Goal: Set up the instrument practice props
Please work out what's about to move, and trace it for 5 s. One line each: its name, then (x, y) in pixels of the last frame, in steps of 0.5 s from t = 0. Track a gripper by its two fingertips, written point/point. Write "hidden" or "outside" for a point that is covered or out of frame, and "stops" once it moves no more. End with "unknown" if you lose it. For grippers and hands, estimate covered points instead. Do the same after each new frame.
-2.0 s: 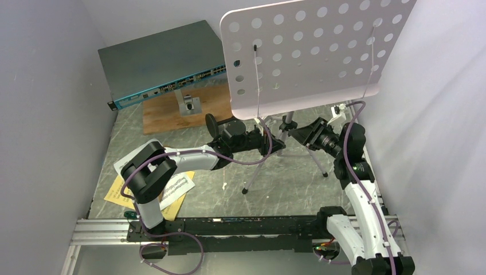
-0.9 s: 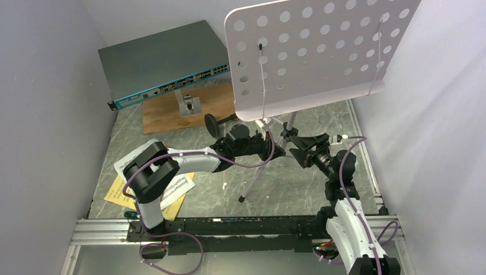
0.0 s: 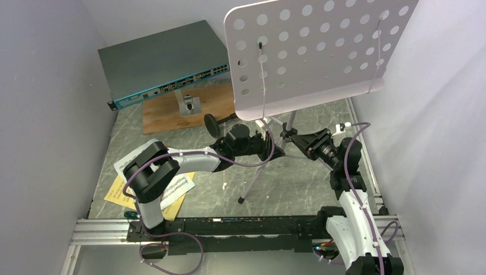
lilac perforated music stand: (309, 65) (311, 65) (311, 65) (310, 65) (310, 66) (308, 65) (300, 61) stops
robot's left gripper: (282, 154)/(284, 155) (282, 155)/(283, 156) (282, 155)/(284, 157) (282, 155)/(283, 157) (273, 160)/(280, 165) (270, 161)/(276, 164) (263, 158)/(269, 162) (247, 161)/(260, 167) (196, 157)/(215, 156) (167, 182)/(187, 170) (174, 184)/(186, 174)
robot's right gripper: (293, 136)/(294, 140) (294, 139)/(290, 151) (290, 153)/(290, 159) (296, 135)/(307, 142) (297, 138)/(311, 144) (297, 137)/(311, 142) (295, 141)/(307, 147) (296, 140)/(309, 145) (297, 138)/(310, 143) (296, 142)/(309, 146) (264, 169)/(276, 161)

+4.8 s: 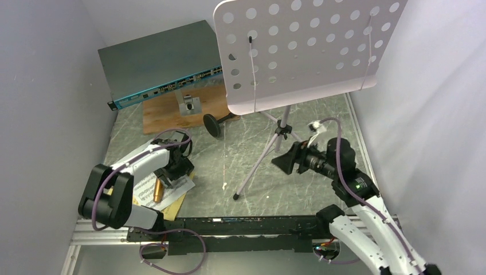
robot's left gripper: (171, 186)/(187, 175) (177, 181)/(183, 176) (177, 165)/(186, 158) (155, 175)/(173, 159) (157, 173)/(175, 156) (157, 177)/(176, 162) (156, 177)/(177, 163) (160, 174)/(179, 160) stops
robot's right gripper: (273, 159)/(285, 155) (241, 180)/(252, 168) (219, 178)/(233, 167) (195, 189)/(206, 184) (190, 190)/(201, 191) (190, 182)/(197, 185) (196, 177)/(196, 178) (195, 170)/(201, 171) (188, 186)/(195, 187) (188, 182)/(191, 184) (194, 175)/(194, 175)

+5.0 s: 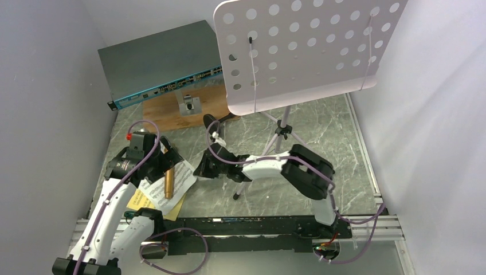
white sheet music: (162, 175) (184, 164) (213, 153) (219, 168) (216, 187) (215, 207) (207, 194) (204, 161) (205, 131) (216, 109) (239, 77)
gold microphone: (169, 170) (168, 170) (156, 177) (144, 183) (140, 185) stops
robot's left gripper: (163, 174)/(182, 159) (167, 172)/(185, 158) (184, 157)/(200, 152) (205, 143)/(208, 156) (230, 182)/(224, 193) (226, 198)/(225, 198) (218, 185)/(218, 185) (196, 132)/(196, 132) (173, 104)/(173, 104) (165, 97)/(165, 97) (161, 81)/(166, 89)
robot's right gripper: (194, 174)/(195, 174) (218, 163)/(218, 163) (234, 159)/(234, 158) (232, 180)/(232, 179) (230, 192)/(230, 191) (235, 195)/(235, 194) (242, 194)/(244, 169) (236, 176)/(234, 146) (222, 156)/(221, 145) (228, 138)/(227, 132) (264, 84)/(265, 84)

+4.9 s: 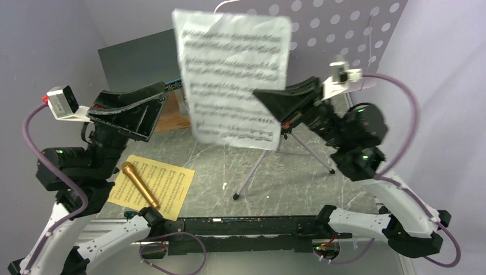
white sheet music: (232, 79) (303, 61) (310, 63) (326, 55) (309, 49) (308, 49) (309, 49) (310, 49) (309, 49) (311, 48) (320, 47)
robot's left gripper: (164, 82)/(167, 91) (196, 73)/(212, 80) (225, 84)/(236, 91) (219, 84)/(227, 93) (244, 90)/(248, 95) (263, 95)/(267, 100) (250, 87)/(256, 92) (254, 84)/(260, 87) (259, 82)/(264, 85) stops
robot's right gripper: (255, 90)/(255, 90) (318, 72)/(319, 72) (329, 70)/(330, 70) (342, 63)/(343, 63) (322, 53)/(322, 53) (326, 55)/(327, 55) (325, 55)/(326, 55) (325, 56)/(326, 56) (321, 57)/(322, 56) (321, 55)/(322, 55) (333, 54)/(333, 53)

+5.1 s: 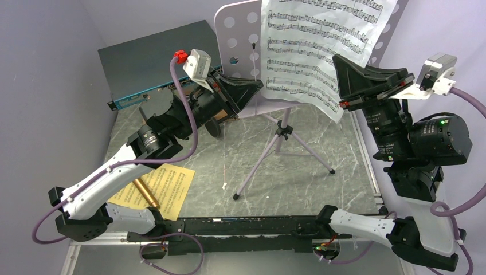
white sheet music: (321, 46) (286, 46) (265, 47) stops
robot's left gripper: (261, 82)/(261, 82) (261, 82)/(261, 83) (260, 83)/(260, 83) (259, 83)/(259, 84) (259, 84)/(260, 84) (257, 82)/(260, 85) (231, 84)/(246, 101) (193, 151)/(202, 172) (164, 156)/(181, 164) (153, 163)/(169, 167) (162, 169)/(178, 172)
robot's right gripper: (333, 53)/(334, 53) (301, 53)/(302, 53) (292, 57)/(292, 56) (288, 59)/(288, 59) (288, 57)/(288, 57) (286, 59)/(289, 57) (303, 68)/(328, 58) (266, 174)/(273, 152) (203, 207)/(216, 190) (182, 170)/(200, 166) (174, 173)/(186, 173)

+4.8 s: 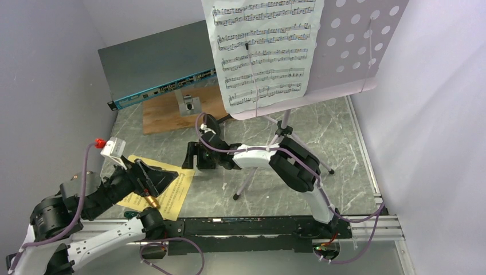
yellow sheet music: (151, 187) (150, 187) (150, 186) (151, 186) (153, 185) (165, 179) (185, 170) (229, 179) (239, 193) (225, 198) (213, 200)
gold microphone: (140, 185) (138, 188) (138, 188) (142, 189) (142, 190) (145, 188) (155, 185) (160, 182) (169, 178) (174, 176) (176, 175)
robot's left gripper: (161, 168)/(177, 172) (161, 168)/(178, 172) (165, 166)/(180, 170) (170, 165)/(186, 170) (173, 165)/(189, 170) (174, 165)/(190, 170) (178, 162)/(195, 167) (195, 159)/(212, 169) (235, 174)/(234, 199) (231, 201)/(228, 211) (213, 181)/(213, 181)
robot's right gripper: (183, 168)/(197, 168) (170, 183)/(180, 185) (172, 179)/(180, 182) (176, 185)/(182, 186) (176, 181)/(183, 186) (184, 180)/(185, 180) (208, 164)/(208, 164) (240, 179)/(241, 178) (237, 192)/(237, 192) (241, 194)/(241, 194) (241, 176)/(252, 154)

